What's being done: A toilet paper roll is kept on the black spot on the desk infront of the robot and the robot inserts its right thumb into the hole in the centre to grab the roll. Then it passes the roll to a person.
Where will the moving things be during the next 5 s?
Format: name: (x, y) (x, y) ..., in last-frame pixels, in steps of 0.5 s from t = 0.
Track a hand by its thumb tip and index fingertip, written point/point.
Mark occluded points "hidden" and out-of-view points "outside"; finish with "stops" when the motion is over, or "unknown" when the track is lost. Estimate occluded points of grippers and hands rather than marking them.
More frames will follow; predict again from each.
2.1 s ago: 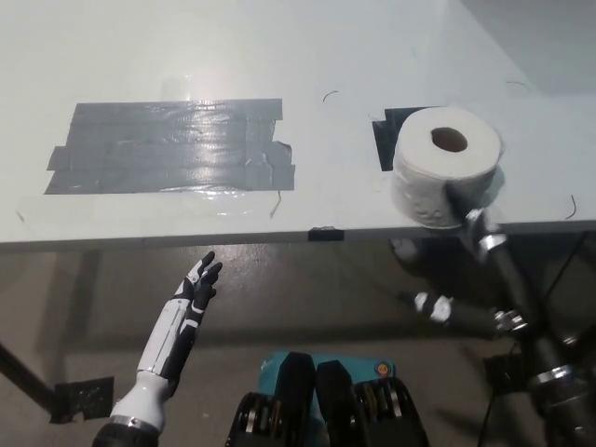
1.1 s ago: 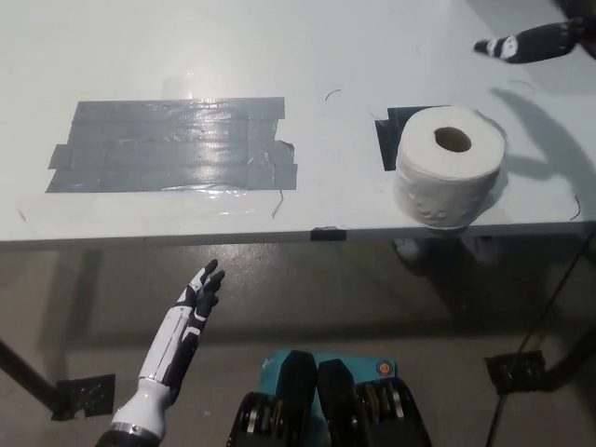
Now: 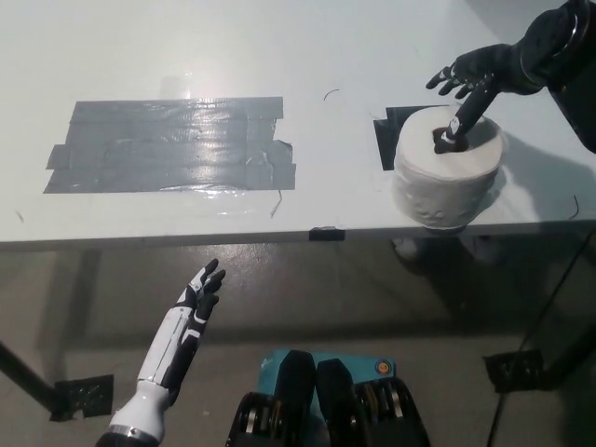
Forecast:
left robot hand: (190, 287)/(216, 260) (191, 283)/(217, 256) (191, 282)/(217, 254) (191, 281)/(218, 253) (192, 278)/(218, 250) (193, 275)/(219, 248) (193, 275)/(220, 248) (193, 271)/(220, 244) (195, 264)/(223, 237) (198, 259)/(226, 234) (202, 248)/(229, 223)
right robot hand: (437, 150)/(427, 87) (453, 142)/(434, 79) (448, 130)/(437, 60) (451, 136)/(439, 68) (451, 146)/(439, 78) (448, 149)/(434, 80) (440, 153)/(417, 93) (445, 156)/(428, 108) (458, 149)/(450, 109) (466, 155)/(459, 124) (472, 171)/(466, 146)

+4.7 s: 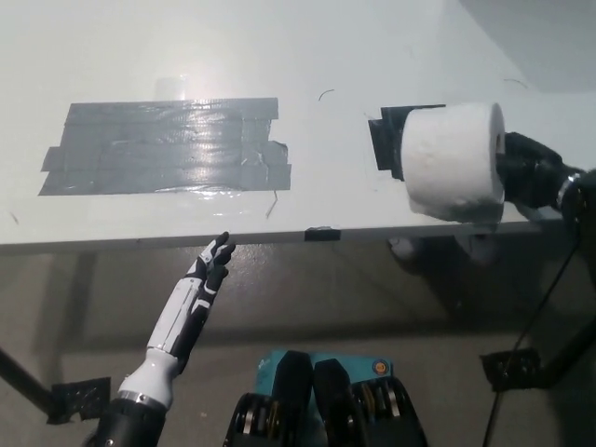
white toilet paper roll: (453, 161) (462, 163) (461, 189) (471, 165) (503, 79) (434, 48) (392, 57) (356, 54) (349, 15) hidden hidden
left robot hand: (199, 258)/(227, 233) (203, 242)/(230, 217) (204, 239)/(231, 213) (205, 229)/(233, 204) (213, 184)/(242, 157) (213, 191)/(241, 166) (211, 203)/(238, 178) (209, 212)/(236, 186) (207, 216)/(235, 191) (206, 225)/(234, 201) (203, 247)/(231, 223)
right robot hand: (468, 162)/(459, 137) (475, 177)/(470, 152) (472, 199)/(475, 177) (481, 183)/(485, 167) (508, 106)/(512, 93) (441, 67)/(447, 48) (406, 65)/(412, 37) (375, 51)/(387, 19) (413, 11)/(455, 0) (422, 23)/(481, 0) (409, 151)/(461, 83)
human hand: outside outside outside outside (295, 102)/(326, 176) (285, 99)/(319, 174) (299, 56)/(321, 135) (305, 19)/(318, 99) (295, 5)/(301, 49) outside outside

